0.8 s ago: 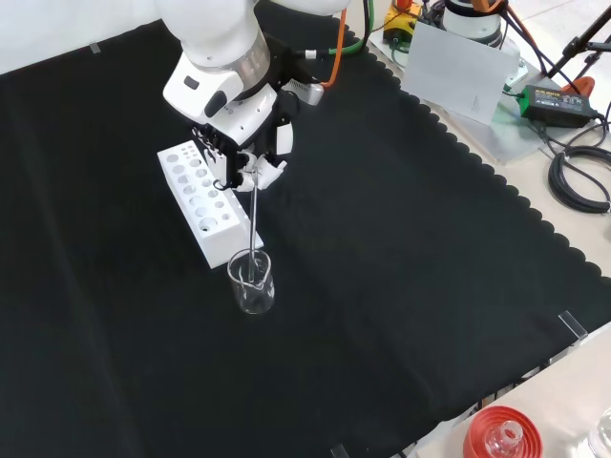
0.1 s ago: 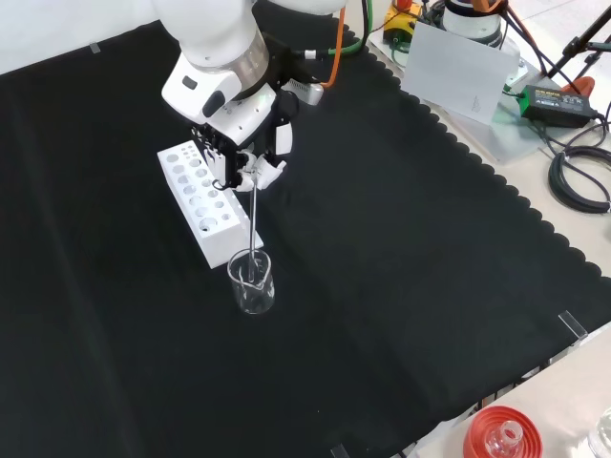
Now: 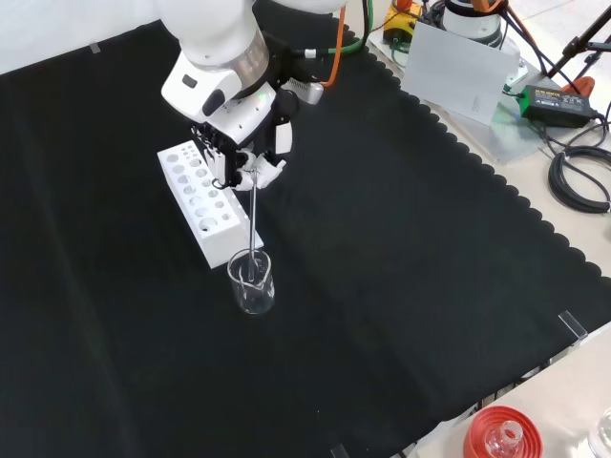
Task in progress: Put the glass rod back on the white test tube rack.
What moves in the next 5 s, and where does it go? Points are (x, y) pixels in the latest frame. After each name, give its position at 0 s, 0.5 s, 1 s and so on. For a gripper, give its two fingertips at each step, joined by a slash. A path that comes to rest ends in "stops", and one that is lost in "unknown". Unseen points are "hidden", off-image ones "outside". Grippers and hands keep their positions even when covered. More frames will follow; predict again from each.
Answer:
glass rod: (253, 224) (251, 212) (247, 198) (234, 180) (221, 163) (213, 159) (208, 160) (206, 171) (207, 185) (210, 199) (210, 204)
black and white robot gripper: (248, 178)/(261, 177) (247, 163)/(259, 162) (243, 147)/(255, 146) (230, 128)/(243, 128) (216, 110)/(230, 110) (208, 109)/(221, 109) (202, 113)/(214, 114) (199, 123)/(211, 124) (199, 137)/(212, 138) (202, 155)/(214, 156) (203, 164)/(215, 164)

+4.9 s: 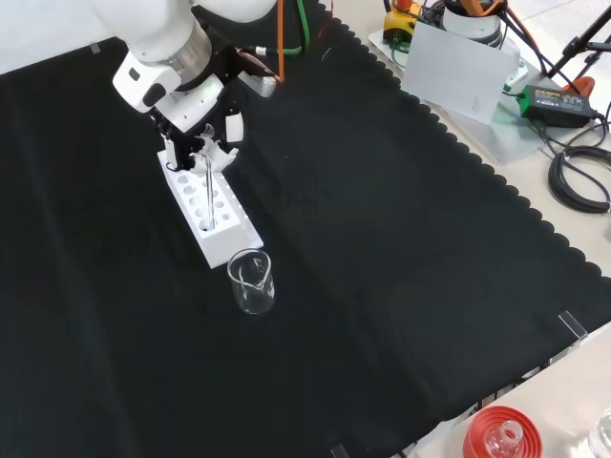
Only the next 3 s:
black and white robot gripper: (202, 163)/(215, 163) (203, 168)/(216, 168) (204, 173)/(216, 173) (204, 177)/(216, 176) (186, 179)/(218, 172) (160, 179)/(225, 165) (156, 169)/(228, 158)

